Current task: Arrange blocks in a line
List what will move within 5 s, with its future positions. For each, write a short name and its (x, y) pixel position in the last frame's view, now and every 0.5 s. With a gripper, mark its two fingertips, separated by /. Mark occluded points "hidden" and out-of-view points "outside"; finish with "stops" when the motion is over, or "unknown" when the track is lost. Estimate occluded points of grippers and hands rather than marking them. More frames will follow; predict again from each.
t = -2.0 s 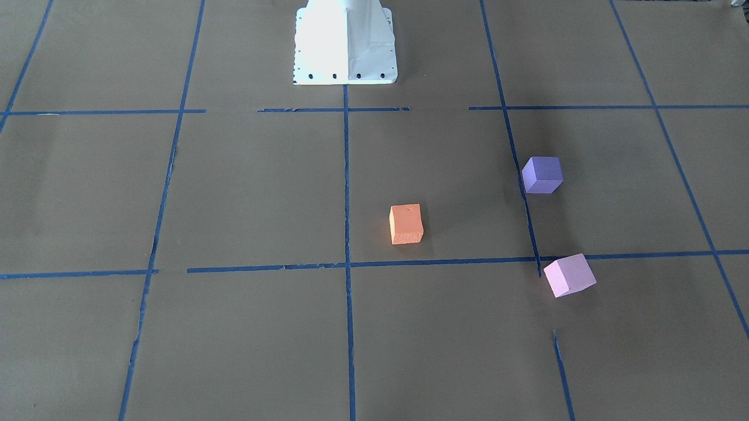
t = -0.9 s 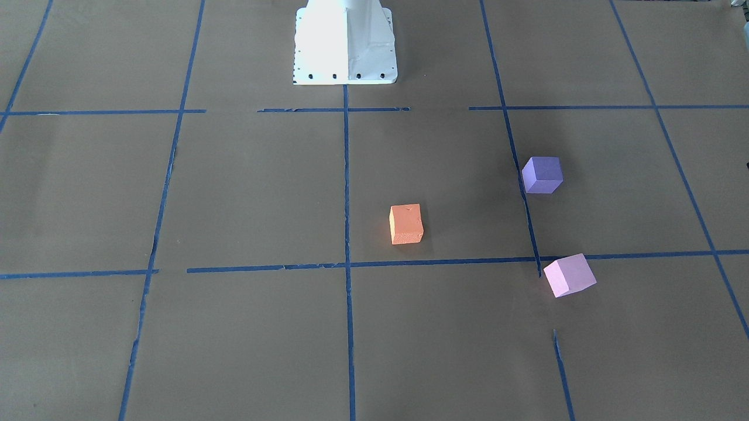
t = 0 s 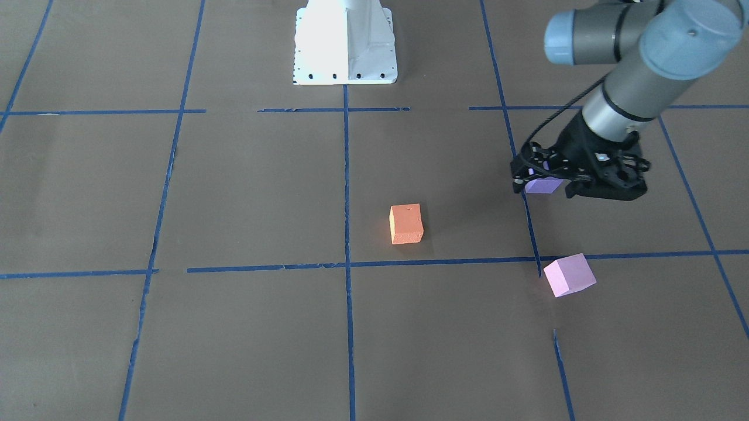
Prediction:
orange block: (406, 223) (406, 223) (406, 223) (406, 223) (406, 223) (406, 223) (409, 223) (444, 213) (480, 203) (513, 196) (535, 207)
black robot gripper: (518, 189)/(570, 195) (464, 189)/(510, 193) (414, 191)/(455, 193) (402, 205)/(439, 208) (389, 219)/(424, 222) (389, 222)/(423, 223) (393, 222)/(425, 224) (428, 210)/(461, 212) (464, 198)/(497, 201) (498, 189)/(531, 192) (520, 200)/(552, 203)

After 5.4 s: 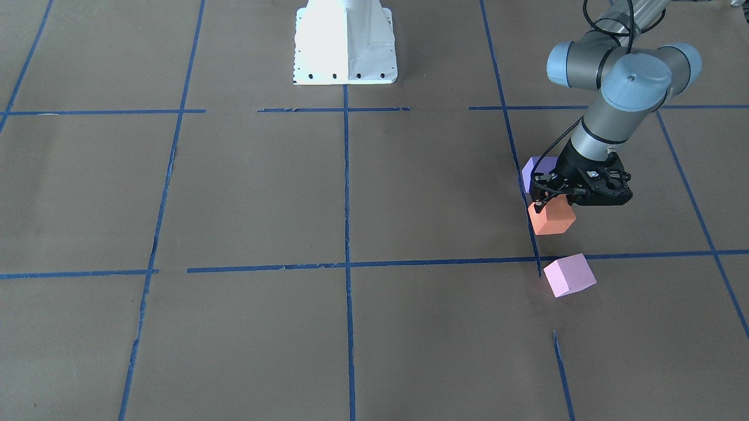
black robot gripper: (537, 209)/(569, 212) (542, 213)/(573, 215) (544, 214)/(576, 216) (544, 213)/(577, 216) (541, 213)/(578, 216) (538, 212)/(578, 215) (579, 216)/(630, 222) outside outside outside outside

